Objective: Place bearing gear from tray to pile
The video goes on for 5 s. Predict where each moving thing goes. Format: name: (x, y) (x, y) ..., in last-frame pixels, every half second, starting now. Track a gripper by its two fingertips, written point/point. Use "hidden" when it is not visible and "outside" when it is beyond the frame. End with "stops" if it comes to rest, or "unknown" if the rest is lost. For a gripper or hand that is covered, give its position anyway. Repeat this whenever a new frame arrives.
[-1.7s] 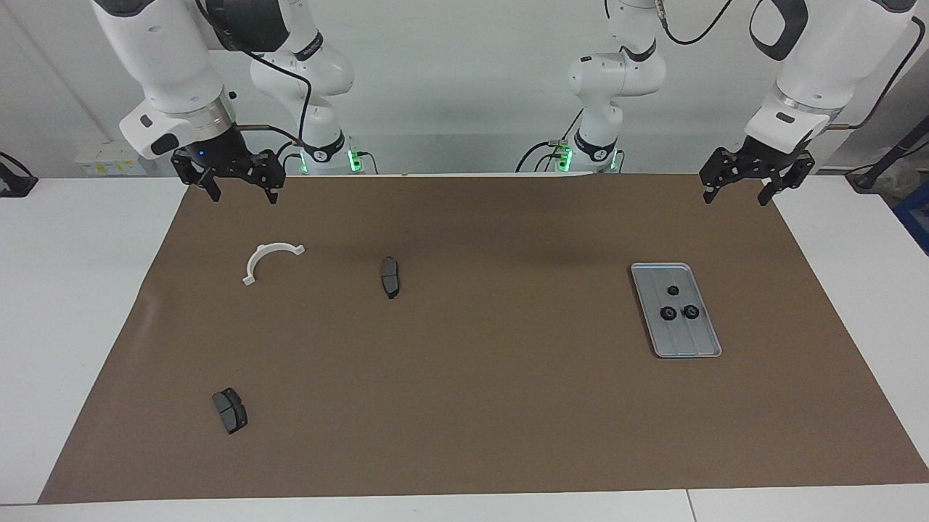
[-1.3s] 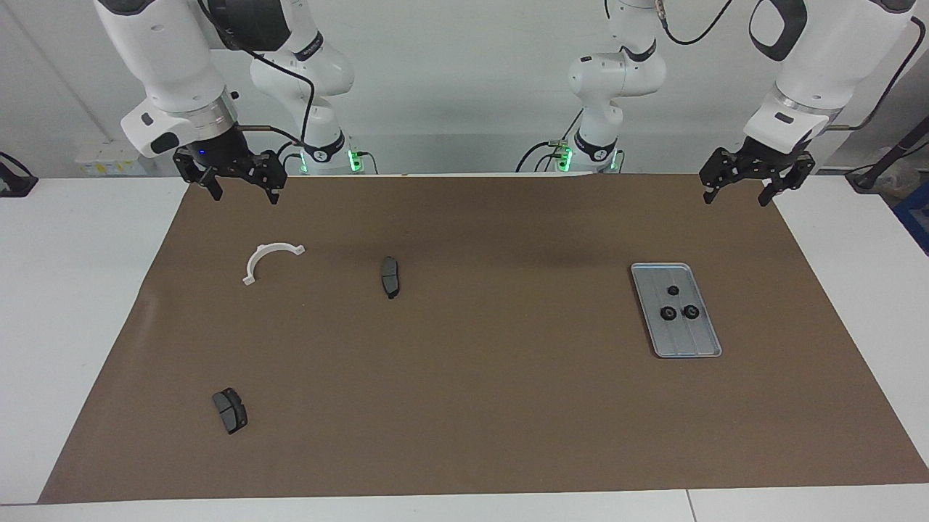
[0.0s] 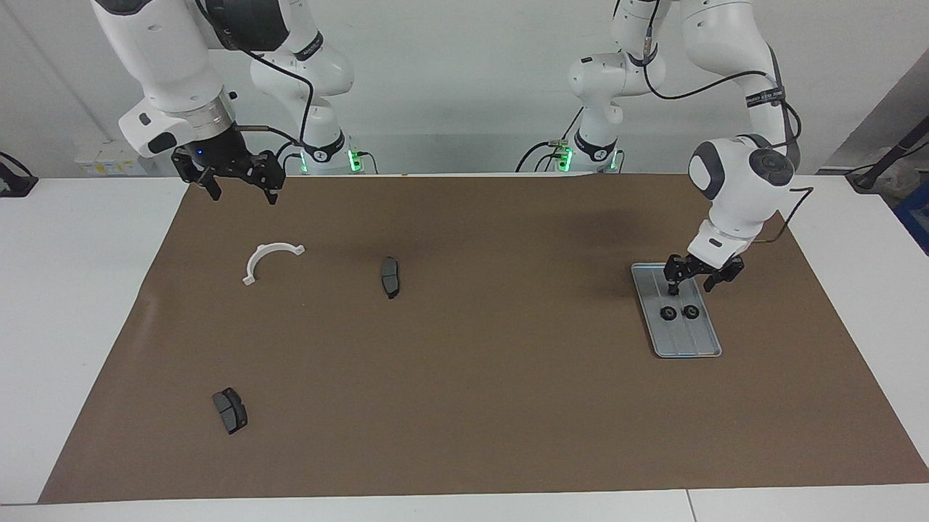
small black bearing gear: (674, 290) (674, 290) (674, 290) (674, 290) (674, 291) (649, 291) (532, 284) (492, 283) stops
robot's left gripper: (672, 291)/(704, 291) (664, 296)/(690, 296) (662, 295)/(683, 295) (667, 296)/(677, 296) (670, 297)/(680, 297) (610, 299)/(620, 297) (516, 284)/(526, 281) (480, 289)/(489, 288) (474, 290)/(505, 284) (582, 313)/(611, 304) (667, 316)/(697, 311)
robot's right gripper: (219, 196)/(271, 200) (218, 196)/(270, 200) (219, 196)/(271, 200) (218, 196)/(270, 200) (217, 196)/(268, 201) (214, 197)/(266, 202) (213, 200)/(265, 205) (218, 216)/(269, 220) (261, 241)/(311, 244) (333, 272)/(379, 276) (404, 283)/(447, 288)

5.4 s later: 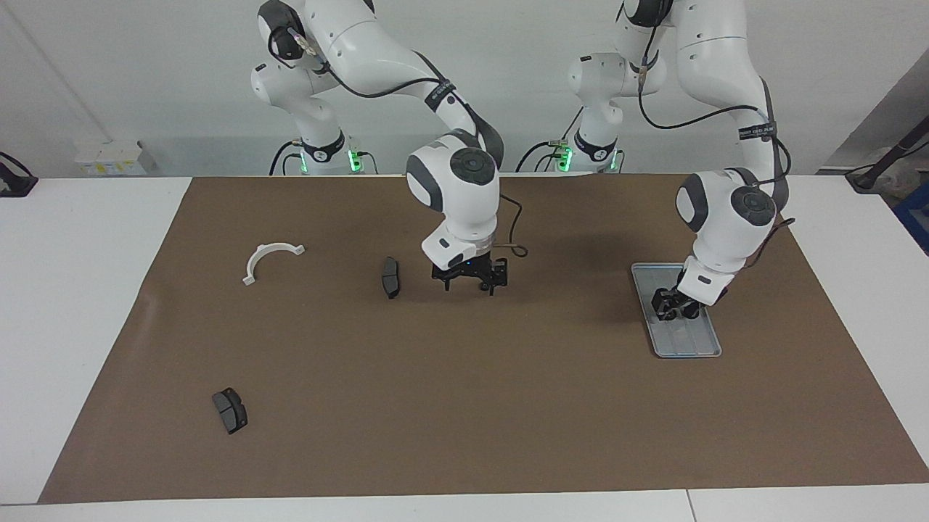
small black bearing gear: (485, 286) (485, 286) (485, 286) (485, 286) (466, 286) (419, 295) (338, 317) (313, 329) (309, 349) (309, 367) (309, 367)
black bearing gear: (668, 313) (668, 313) (668, 313) (668, 313) (620, 315) (557, 307) (489, 287) (477, 286) stops
robot's left gripper: (661, 318)/(690, 313) (659, 320)/(683, 317) (662, 321)/(676, 318) (668, 323)/(682, 320) (614, 326)/(628, 322) (522, 308)/(536, 305) (475, 290)/(489, 289) (464, 287)/(501, 284) (572, 321)/(607, 307) (662, 320)/(700, 312) (681, 318)/(718, 314)
robot's right gripper: (447, 288)/(487, 293) (467, 295)/(503, 299) (470, 293)/(498, 295) (477, 290)/(498, 292) (476, 287)/(485, 288) (402, 298)/(412, 299) (327, 323)/(338, 324) (299, 347)/(310, 348) (292, 364)/(315, 366) (309, 344)/(352, 346) (386, 315)/(428, 317)

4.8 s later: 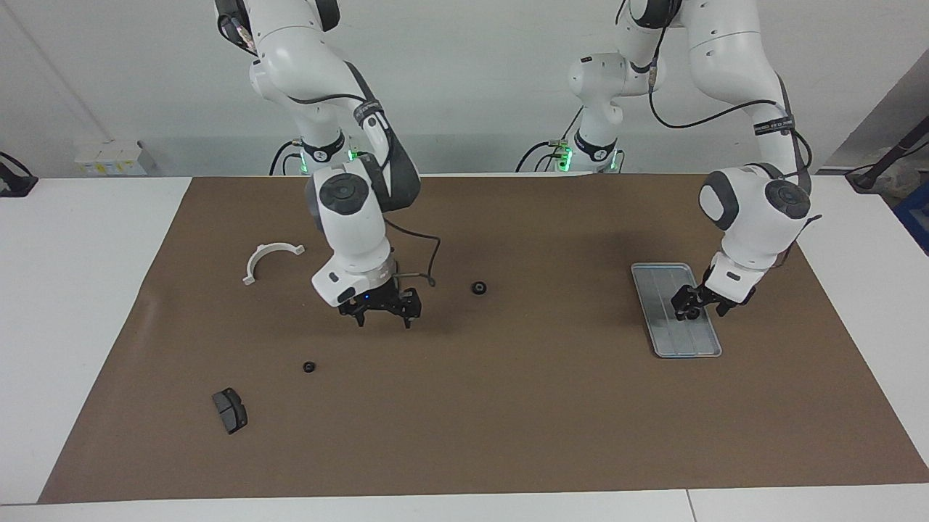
black bearing gear: (479, 289) (479, 289) (479, 289) (479, 289) (479, 289) (464, 290) (412, 295) (333, 303) (296, 306) (267, 312) (257, 315)
black bearing gear: (691, 312) (691, 312) (691, 312) (691, 312) (640, 308) (578, 303) (518, 292) (481, 289) stops
robot's left gripper: (681, 318)/(718, 313) (678, 319)/(711, 315) (681, 319)/(699, 317) (683, 320)/(697, 318) (654, 320)/(668, 318) (555, 306)/(568, 302) (489, 294)/(502, 292) (464, 289)/(491, 287) (510, 290)/(549, 280) (620, 273)/(662, 264) (694, 237)/(738, 230)
robot's right gripper: (359, 324)/(402, 326) (429, 296)/(470, 296) (459, 293)/(498, 293) (462, 295)/(493, 295) (470, 292)/(487, 292) (454, 294)/(468, 295) (382, 301)/(397, 301) (319, 308)/(334, 307) (279, 312)/(294, 310) (249, 314)/(264, 314) (264, 310)/(305, 309)

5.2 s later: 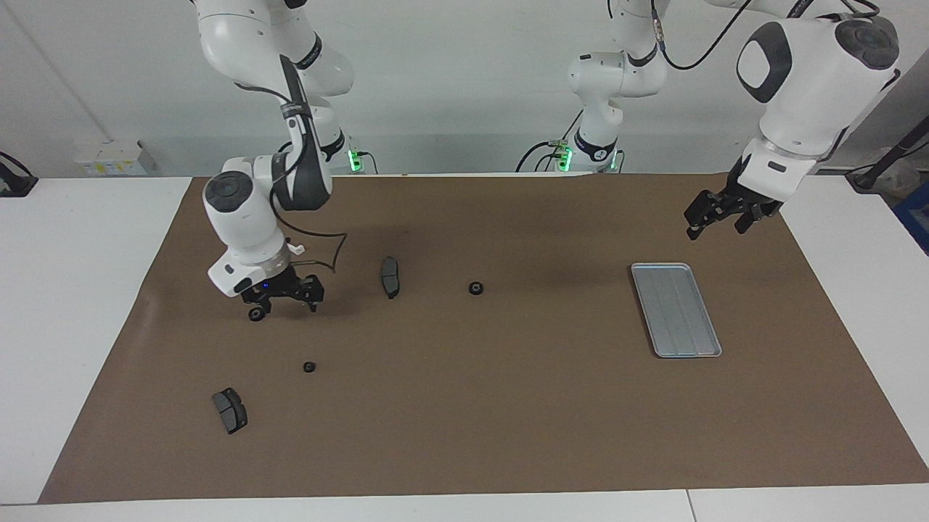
black bearing gear: (476, 289) (476, 289) (476, 289) (476, 289) (475, 290) (439, 291) (380, 289) (335, 289) (327, 294) stops
robot's left gripper: (695, 223)/(740, 217) (679, 209)/(724, 204) (676, 210)/(721, 205) (681, 220)/(727, 216) stops
robot's right gripper: (303, 305)/(344, 305) (382, 286)/(422, 288) (439, 280)/(478, 282) (464, 286)/(499, 287) (470, 290)/(488, 290) (438, 296)/(453, 298) (367, 288)/(382, 290) (323, 288)/(338, 290) (300, 287)/(335, 290) (272, 278)/(315, 284) (240, 241)/(289, 248)

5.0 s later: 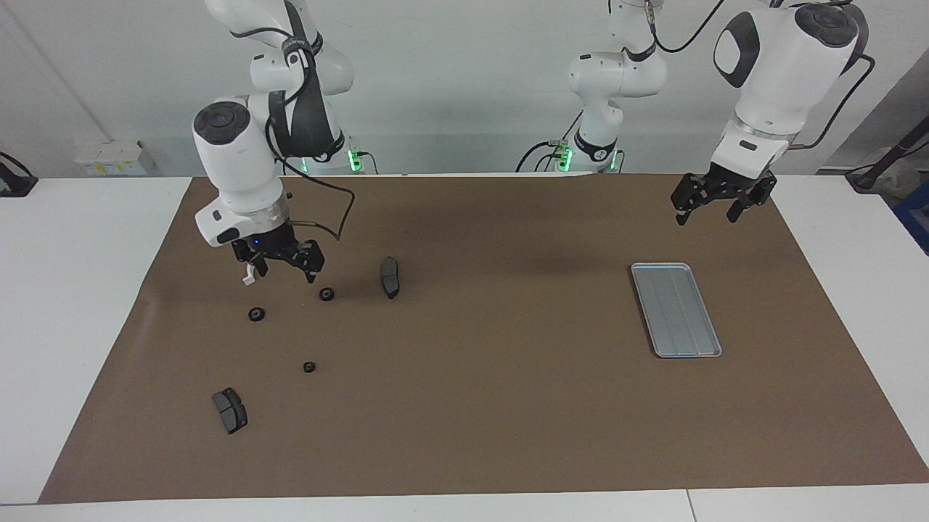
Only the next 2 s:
robot's left gripper: (683, 222)/(730, 219) (684, 222)/(731, 218) (685, 222)/(732, 218) (705, 221)/(751, 216) (703, 210)/(748, 205)
robot's right gripper: (241, 243)/(290, 251) (227, 204)/(277, 210) (233, 197)/(284, 202) stops

